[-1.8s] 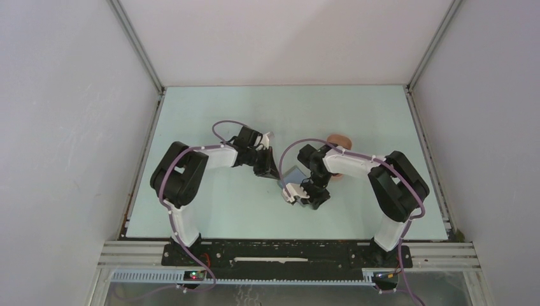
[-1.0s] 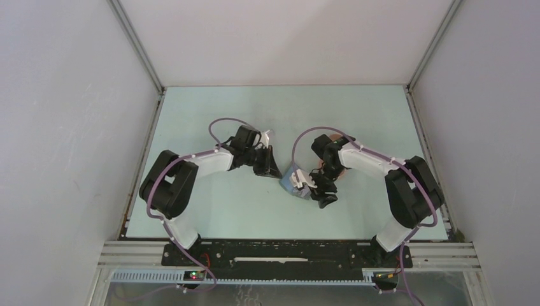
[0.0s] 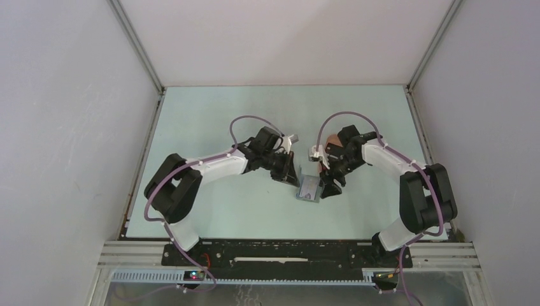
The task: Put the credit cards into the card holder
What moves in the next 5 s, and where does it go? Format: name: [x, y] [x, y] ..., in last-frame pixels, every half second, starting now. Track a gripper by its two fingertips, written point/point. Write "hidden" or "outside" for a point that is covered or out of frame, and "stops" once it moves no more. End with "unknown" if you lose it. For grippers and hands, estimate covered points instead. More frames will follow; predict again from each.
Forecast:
green card holder: [309, 188] [310, 187] [310, 187] [310, 187] [310, 187] [312, 187] [315, 187] [319, 187] [326, 185] stops
robot's left gripper: [299, 185]/[299, 185] [311, 183]/[311, 183] [308, 185]/[308, 186] [298, 157]/[299, 157] [261, 137]/[280, 145] [286, 171]/[294, 175] [293, 187]/[301, 190] [308, 194]/[315, 197] [315, 192]/[321, 194] stops
robot's right gripper: [321, 196]/[320, 185] [326, 188]/[327, 179] [326, 184]/[327, 174] [323, 168]/[323, 154] [331, 165]/[339, 148] [329, 179]/[333, 176] [330, 179]/[330, 179] [326, 173]/[332, 168] [328, 181]/[334, 176] [331, 184]/[336, 180] [335, 180]/[335, 180]

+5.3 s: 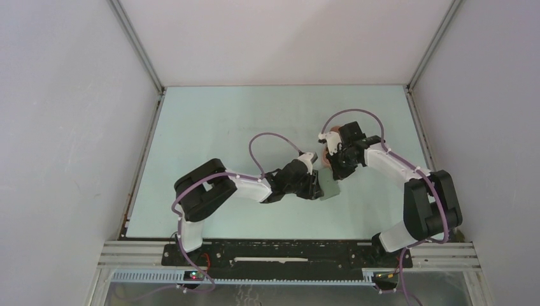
robot's left gripper: [317, 192]/[323, 194] [317, 191]/[323, 193] [318, 174]/[320, 174] [324, 179]/[324, 179] stops

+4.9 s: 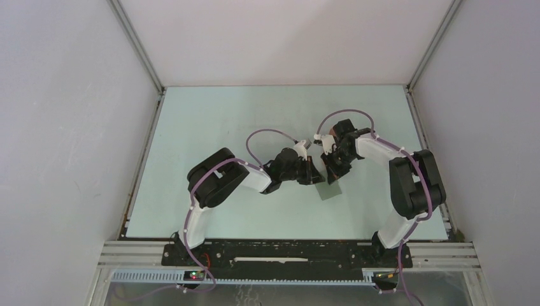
green card holder: [327, 184] [327, 184] [327, 184] [327, 184] [327, 184] [327, 184] [327, 184] [318, 184] [287, 179] [247, 155] [241, 151]
robot's left gripper: [325, 180]/[325, 180] [323, 180]/[324, 180] [310, 175]/[317, 177] [293, 173]/[301, 178] [295, 162]/[307, 173] [307, 172]/[315, 180] [317, 173]/[321, 176] [318, 177]/[318, 177] [280, 178]/[280, 178] [222, 149]/[228, 146] [204, 134]/[220, 129]
robot's right gripper: [329, 183]/[329, 183] [327, 184]/[330, 182] [328, 177]/[334, 171] [336, 174]/[341, 165] [339, 175]/[345, 165] [338, 176]/[344, 166] [337, 177]/[343, 167] [337, 176]/[344, 166] [338, 176]/[344, 166] [338, 177]/[345, 166] [343, 173]/[351, 163]

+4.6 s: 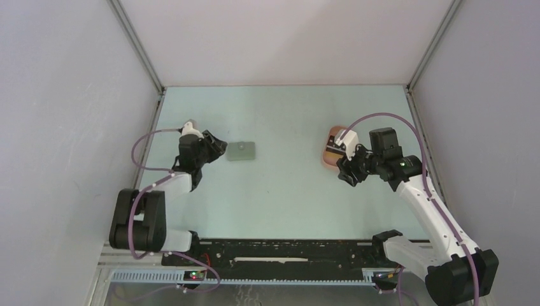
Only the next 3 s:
robot's left gripper: [218, 147]/[225, 143] [204, 135]/[222, 131] [195, 137]/[219, 141] [203, 149]/[224, 155] [213, 147]/[231, 154] stops
robot's right gripper: [339, 176]/[346, 166] [347, 170]/[356, 160] [351, 155]/[370, 137] [359, 144]/[379, 137] [366, 137]/[387, 133] stops

